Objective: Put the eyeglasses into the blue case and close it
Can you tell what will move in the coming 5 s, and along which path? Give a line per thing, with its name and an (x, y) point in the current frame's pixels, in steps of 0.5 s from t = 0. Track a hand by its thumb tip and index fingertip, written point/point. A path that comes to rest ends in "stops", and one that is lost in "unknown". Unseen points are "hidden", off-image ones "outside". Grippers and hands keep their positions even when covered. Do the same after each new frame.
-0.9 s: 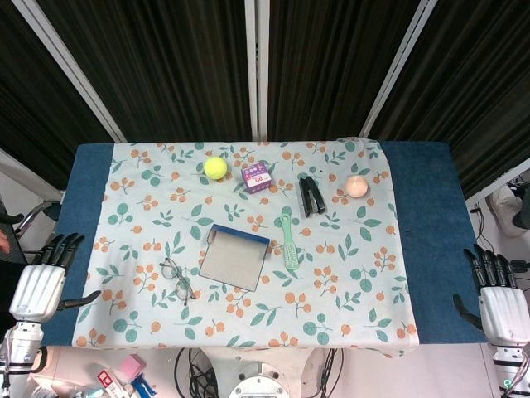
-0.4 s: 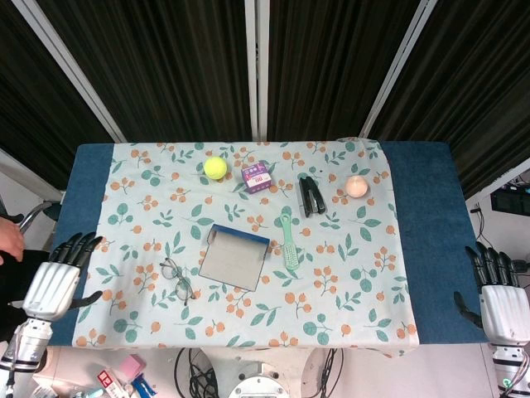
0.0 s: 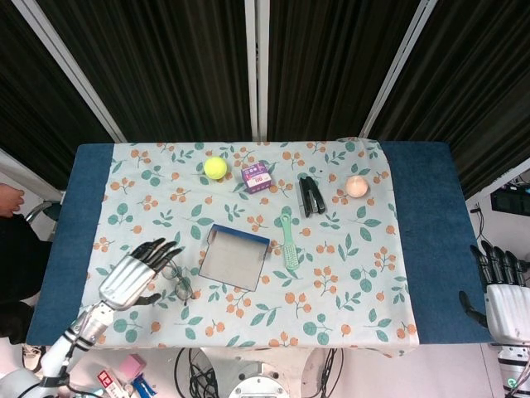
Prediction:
thin-framed eyeglasses: (177, 280) (177, 280) (177, 280) (178, 280) (181, 278) (194, 274) (219, 267) (237, 258) (238, 251) (238, 247) (238, 247)
left robot hand: (161, 295)/(182, 249) (174, 288)/(191, 263) (176, 286)/(187, 268) (177, 283)/(184, 270) (179, 279)/(185, 269) (193, 272)/(198, 263) (218, 263)/(224, 253) (235, 254)/(241, 244) (237, 247)/(243, 237) (236, 243)/(246, 225) (218, 268)/(238, 230)
right robot hand: (461, 291)/(471, 245) (472, 294)/(484, 249) (472, 294)/(484, 249) (471, 294)/(482, 249) (471, 294)/(482, 250) (470, 294)/(481, 250) (474, 295)/(487, 250) (481, 295)/(495, 250) (482, 295)/(496, 250) (480, 294)/(493, 249) (475, 293)/(486, 249)
bystander's hand: (18, 208)/(23, 200) (24, 259)/(22, 265) outside outside (2, 272)/(2, 280) outside outside (36, 267)/(30, 278) (30, 269)/(23, 280) outside outside

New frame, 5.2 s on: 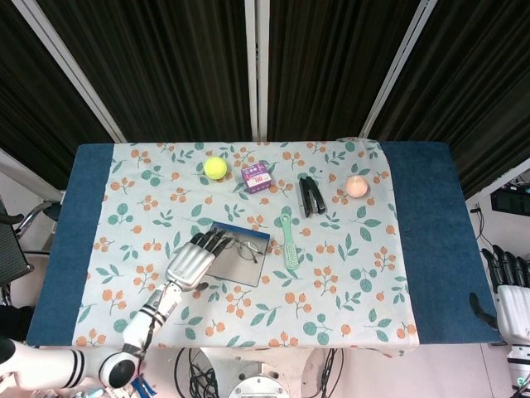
thin-framed eyeglasses: (238, 246) (240, 246) (241, 242) (243, 232) (243, 231) (219, 236) (188, 243) hidden hidden hidden hidden
blue glasses case: (234, 253) (235, 252) (237, 248) (239, 237) (241, 231) (219, 234) (189, 241) (188, 245) (191, 241) stops
left robot hand: (208, 285)/(232, 239) (212, 284)/(233, 246) (220, 272)/(234, 247) (222, 259)/(229, 244) (230, 251)/(235, 241) (210, 250)/(214, 241) (176, 250)/(180, 240) (178, 247)/(184, 232) (185, 239)/(197, 218) (189, 233)/(202, 212) (186, 227)/(202, 194)

